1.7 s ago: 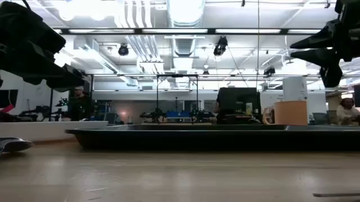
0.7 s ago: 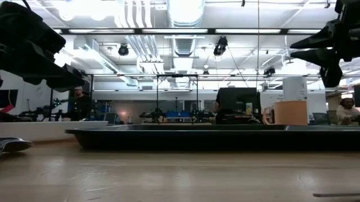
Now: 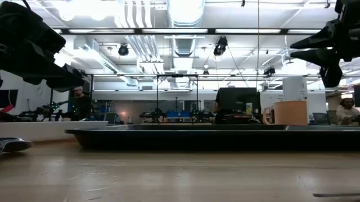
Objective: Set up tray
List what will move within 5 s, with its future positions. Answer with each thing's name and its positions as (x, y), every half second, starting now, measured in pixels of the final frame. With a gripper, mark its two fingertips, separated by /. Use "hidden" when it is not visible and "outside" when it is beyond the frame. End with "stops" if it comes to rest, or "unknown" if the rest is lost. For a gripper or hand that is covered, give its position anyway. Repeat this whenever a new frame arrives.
robot's left gripper: (77, 89)/(61, 81) (78, 88)/(62, 80) (81, 87)/(66, 80) (85, 86)/(73, 77) (107, 59)/(103, 53) (133, 54)/(130, 49) (142, 53)/(140, 47) stops
robot's right gripper: (290, 48)/(290, 54) (290, 48)/(290, 54) (290, 48)/(290, 54) (289, 50)/(289, 55) (285, 7)/(287, 17) outside outside (292, 38)/(297, 36) (284, 63)/(290, 59) (282, 91)/(283, 88) (285, 98)/(286, 96)

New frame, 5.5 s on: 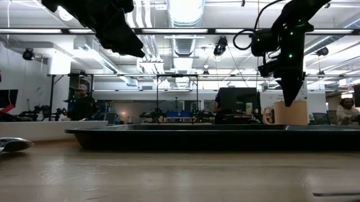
peach mug: (289, 115) (290, 98) (291, 81) (240, 52) (191, 50) (172, 55) (167, 57) (169, 64) (170, 64) (169, 66) (162, 77)
robot's left gripper: (141, 53)/(140, 46) (141, 53)/(140, 46) (145, 45)/(140, 39) (152, 35)/(149, 26) (150, 40)/(148, 27) (145, 46)/(140, 32) (147, 49)/(147, 41) (147, 51)/(148, 47) (147, 49)/(147, 48) (147, 50)/(147, 49) (141, 68)/(141, 67)
robot's right gripper: (288, 106)/(289, 105) (289, 107)/(289, 107) (298, 73)/(298, 73) (255, 6)/(255, 6) (202, 42)/(202, 42) (185, 42)/(185, 42) (181, 43)/(180, 44) (183, 51)/(183, 51) (183, 50)/(183, 50) (184, 50)/(183, 50) (196, 24)/(194, 28)

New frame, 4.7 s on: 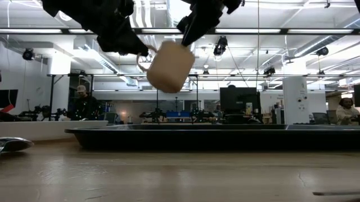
peach mug: (169, 67) (157, 83) (146, 100) (146, 110) (147, 115) stops
robot's left gripper: (145, 54)/(145, 52) (134, 77)/(134, 76) (124, 88)/(124, 88) (126, 103)/(127, 103) (126, 98)/(131, 95) (122, 55)/(123, 49) (79, 81)/(84, 74) (64, 104)/(72, 102) (47, 122)/(56, 121) (45, 135)/(55, 133) (52, 133)/(53, 133)
robot's right gripper: (188, 41)/(185, 44) (206, 16)/(204, 21) (220, 23)/(219, 29) (219, 29)/(217, 34) (223, 28)/(220, 33) (193, 28)/(190, 35) (194, 60)/(190, 62) (202, 36)/(199, 41) (212, 30)/(207, 37) (215, 24)/(208, 32) (215, 25)/(208, 32)

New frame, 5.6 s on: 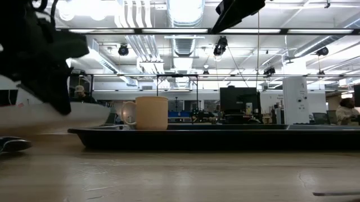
peach mug: (150, 116) (150, 116) (150, 116) (150, 116) (150, 116) (150, 116) (150, 116) (150, 116) (142, 112) (147, 112) (150, 113)
white plate: (45, 118) (46, 88) (55, 61) (96, 46) (138, 31) (148, 27) (154, 25) (164, 21) (209, 80) (221, 83) (223, 95)
robot's left gripper: (63, 110)/(63, 110) (64, 70)/(64, 70) (82, 33)/(82, 33) (132, 7)/(132, 7) (145, 3)/(145, 3) (148, 0)/(148, 0) outside outside outside outside outside
robot's right gripper: (221, 27)/(214, 33) (236, 24)/(230, 28) (245, 29)/(240, 33) (242, 30)/(240, 35) (200, 37)/(205, 44) (177, 54)/(184, 59) (176, 59)/(180, 62) (183, 55)/(183, 55) (212, 48)/(212, 48) (229, 67)/(229, 67) (229, 83)/(229, 83)

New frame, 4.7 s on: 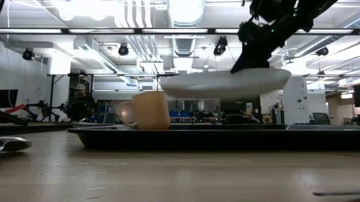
white plate: (226, 84) (221, 102) (214, 119) (205, 127) (212, 130) stops
robot's left gripper: outside outside outside outside outside outside outside outside outside outside (102, 36)/(102, 36)
robot's right gripper: (232, 74)/(232, 74) (226, 90)/(226, 90) (223, 111)/(223, 111) (216, 121)/(216, 121) (219, 116)/(221, 117) (238, 57)/(240, 64) (255, 50)/(253, 59) (259, 49)/(255, 59) (259, 49)/(255, 59) (257, 47)/(254, 57) (258, 43)/(255, 53)

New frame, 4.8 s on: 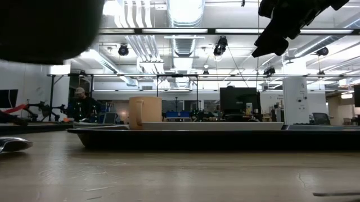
dark green bowl: (42, 22) (162, 46) (197, 72) (203, 101) (206, 106) (208, 110) stops
robot's left gripper: (25, 21)/(25, 21) (144, 57)/(144, 56) (176, 76)/(176, 76) (181, 97)/(181, 97) (185, 102)/(186, 101) (188, 68)/(192, 64) (148, 59)/(152, 59) (145, 71)/(145, 71) (141, 83)/(139, 84) (148, 97)/(147, 97) (150, 112)/(149, 113)
robot's right gripper: (256, 46)/(253, 56) (268, 30)/(264, 43) (275, 32)/(271, 44) (275, 33)/(271, 45) (275, 34)/(271, 45) (276, 34)/(271, 45) (273, 37)/(270, 48) (257, 45)/(254, 52) (269, 39)/(260, 51) (250, 8)/(248, 28) outside/(248, 17)

